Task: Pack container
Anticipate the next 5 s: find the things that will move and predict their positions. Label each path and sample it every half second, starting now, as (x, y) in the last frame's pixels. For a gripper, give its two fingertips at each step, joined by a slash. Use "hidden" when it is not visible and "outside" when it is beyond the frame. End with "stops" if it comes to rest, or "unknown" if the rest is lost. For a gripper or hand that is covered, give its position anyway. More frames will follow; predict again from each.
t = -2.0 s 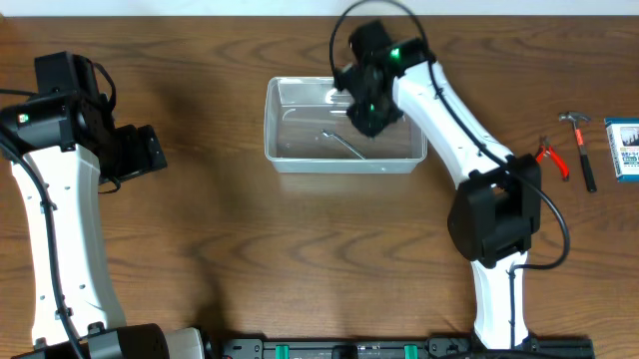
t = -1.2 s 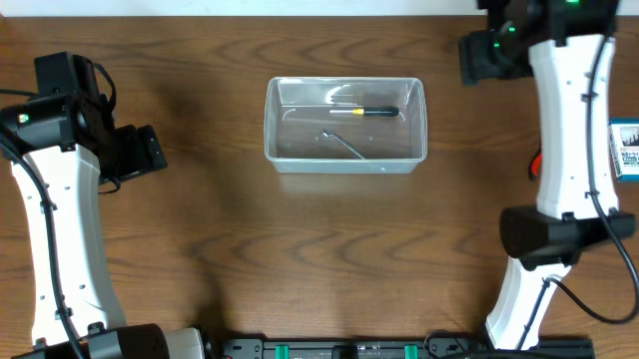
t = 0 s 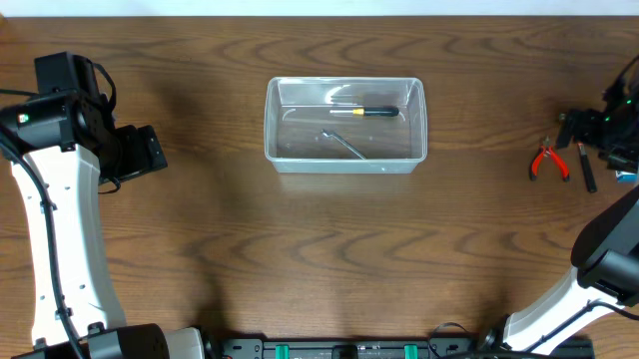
robot's right gripper: (559, 146)/(611, 165) (539, 146)/(591, 151) (507, 150)/(555, 153) (509, 150)/(557, 159) (514, 153)/(560, 167) (513, 150)/(557, 168) (511, 146)/(555, 165) (511, 146)/(554, 165) (510, 146)/(553, 165) stops

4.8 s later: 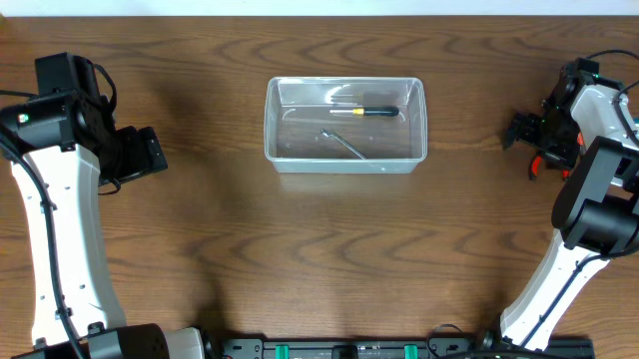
red-handled pliers: (548, 161) (548, 161) (546, 160) (543, 158) (540, 156) (542, 143) (492, 85) (399, 68) (362, 87) (364, 111) (363, 127)
robot's right gripper: (507, 147)/(549, 166) (511, 148)/(546, 164) (518, 151)/(539, 160) (524, 153)/(533, 158) (526, 155)/(531, 157) (530, 142)/(532, 143) (489, 75)/(492, 75) (373, 84)/(375, 82) (357, 98)/(359, 96) (358, 119)/(360, 117) (359, 141)/(361, 139)

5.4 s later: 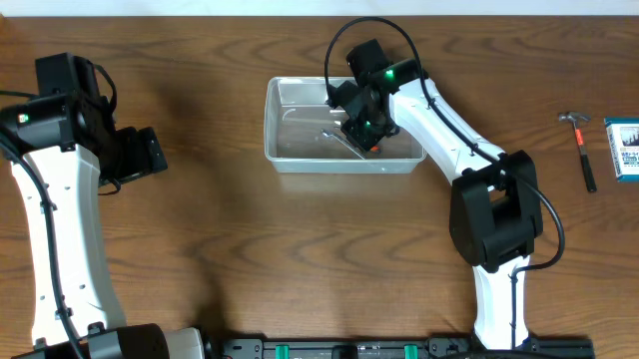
robot's right gripper: (356, 141)/(358, 140) (356, 139)/(359, 137) (355, 137)/(358, 135) (355, 138)/(361, 133) (352, 138)/(365, 128) (343, 83)/(383, 59) (423, 35)/(479, 23) (503, 41)/(564, 40) (555, 60)/(619, 58) (559, 80)/(618, 78) (549, 119)/(602, 112)

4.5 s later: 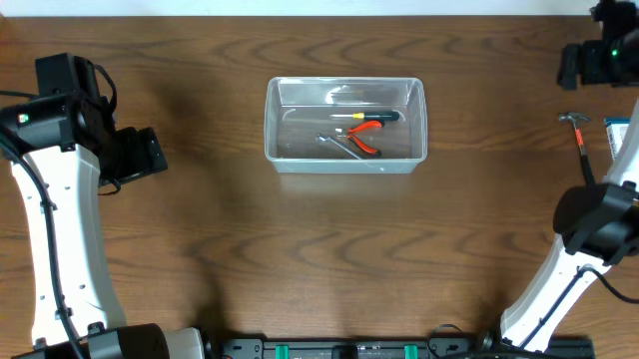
robot's right gripper: (559, 80)/(618, 78) (549, 119)/(602, 112) (559, 120)/(612, 114) (557, 120)/(607, 116) (561, 130)/(611, 130) (560, 141)/(607, 144) (563, 131)/(611, 132) (554, 134)/(600, 135) (549, 144)/(595, 146) (553, 140)/(599, 141) (553, 141)/(599, 141)

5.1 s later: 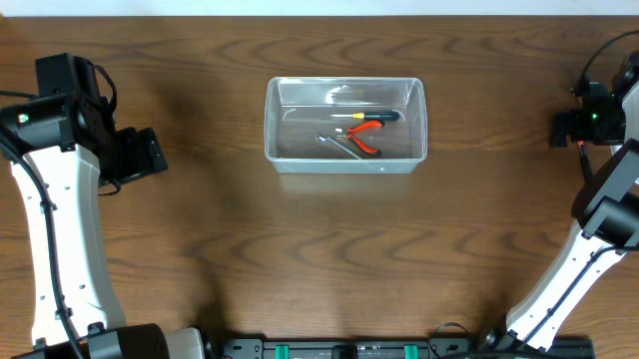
robot's right gripper: (553, 143)/(599, 142) (558, 148)/(604, 148) (557, 149)/(602, 150) (556, 151)/(601, 152) (556, 151)/(601, 152) (564, 151)/(593, 151) (568, 146)/(593, 147) (568, 147)/(591, 147) (574, 146)/(586, 146) (578, 144)/(583, 144) (574, 139)/(575, 139)

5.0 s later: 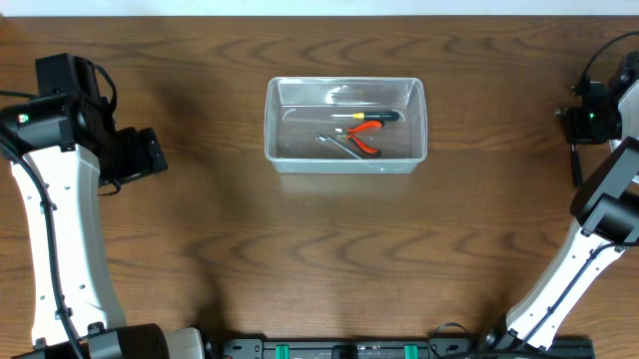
small claw hammer: (573, 144) (571, 97) (468, 56) (414, 75) (359, 95) (358, 111) (357, 127) (356, 133) (355, 133) (354, 136) (355, 143)
robot's right gripper: (574, 139)/(575, 139) (569, 83)/(571, 83) (455, 48)/(456, 47) (359, 73)/(360, 72) (353, 94)/(353, 92) (354, 116)/(354, 115) (349, 130)/(350, 129) (349, 133)/(350, 132) (349, 132)/(349, 131) (349, 136)/(349, 135) (349, 142)/(350, 141)

